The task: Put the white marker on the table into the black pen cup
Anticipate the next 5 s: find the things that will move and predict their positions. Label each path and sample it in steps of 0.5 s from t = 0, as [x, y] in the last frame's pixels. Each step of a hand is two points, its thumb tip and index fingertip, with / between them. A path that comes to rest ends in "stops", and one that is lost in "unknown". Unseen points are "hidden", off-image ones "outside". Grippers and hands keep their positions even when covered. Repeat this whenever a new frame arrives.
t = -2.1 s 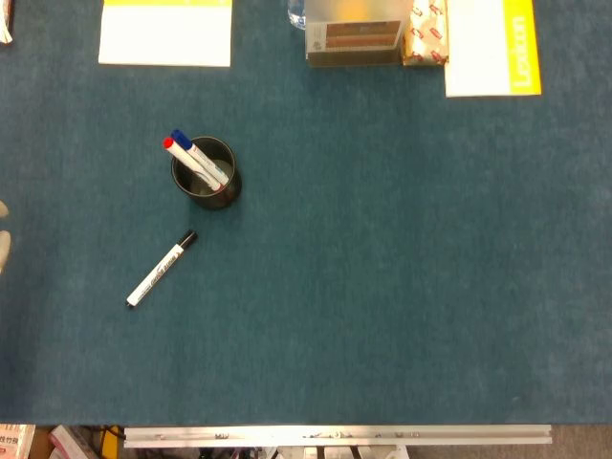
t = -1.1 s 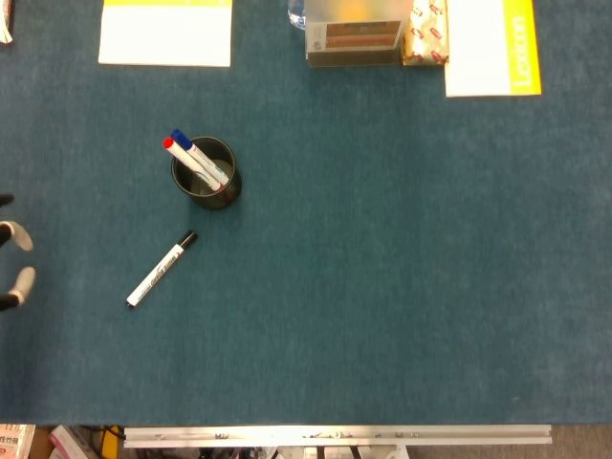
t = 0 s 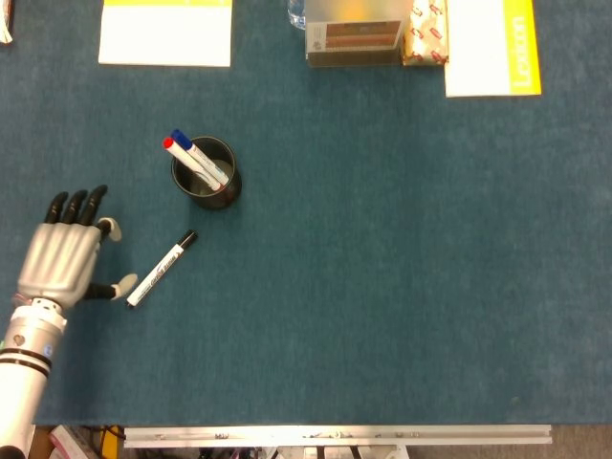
five-fingered robot hand: [135, 275]/[118, 239] [160, 296]/[151, 256] [149, 299]/[147, 258] [153, 302]/[152, 261] [143, 303]/[145, 262] [131, 296]/[138, 255] [123, 285]/[135, 245] [140, 292]/[150, 250] [146, 299]/[156, 256] [133, 291]/[144, 250] [127, 280]/[138, 237]

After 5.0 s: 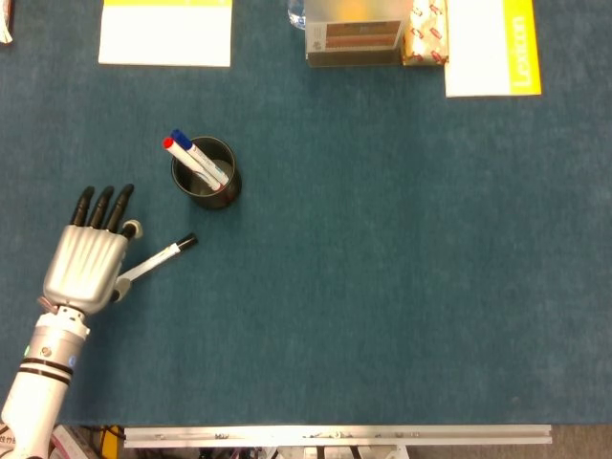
white marker with black cap: [155, 260] [155, 260] [155, 260] [150, 251] [145, 237] stops
five-fingered robot hand: [127, 280]/[138, 237] [135, 286]/[144, 243] [128, 289]/[136, 246] [124, 276]/[128, 235] [128, 259]/[127, 222] [142, 246]/[126, 216] [154, 248]/[138, 222] [157, 247]/[140, 226] [160, 240]/[137, 227] [158, 238]/[136, 231] [158, 242]/[138, 234]

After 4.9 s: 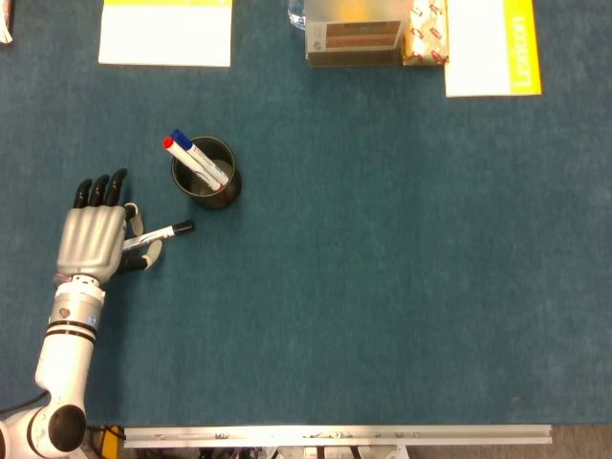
white marker with black cap: [148, 238] [148, 240] [147, 238] [147, 236] [138, 234] [116, 226] [111, 217] [127, 208] [123, 199] [144, 198] [163, 191]
five-fingered robot hand: [159, 241]/[139, 234] [153, 246]/[137, 235] [146, 248]/[134, 238] [147, 248]/[134, 239] [138, 246]/[123, 238] [114, 240]/[98, 232] [106, 231]/[93, 220] [117, 220]/[110, 203] [111, 212]/[104, 194] [130, 208]/[127, 190] [147, 200]/[147, 182]

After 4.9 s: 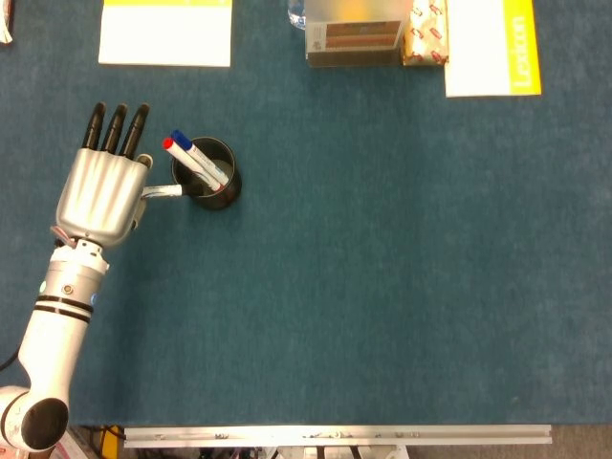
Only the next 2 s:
white marker with black cap: [158, 191] [176, 189] [203, 185] [219, 182] [219, 182]
white marker with red end: [192, 164] [187, 182] [208, 164] [220, 153] [220, 153]
white marker with blue cap: [200, 157] [196, 174] [202, 170] stops
five-fingered robot hand: [142, 201]/[142, 183] [159, 198]/[164, 179] [171, 202]/[199, 144] [152, 204]/[192, 122] [113, 203]/[150, 122]

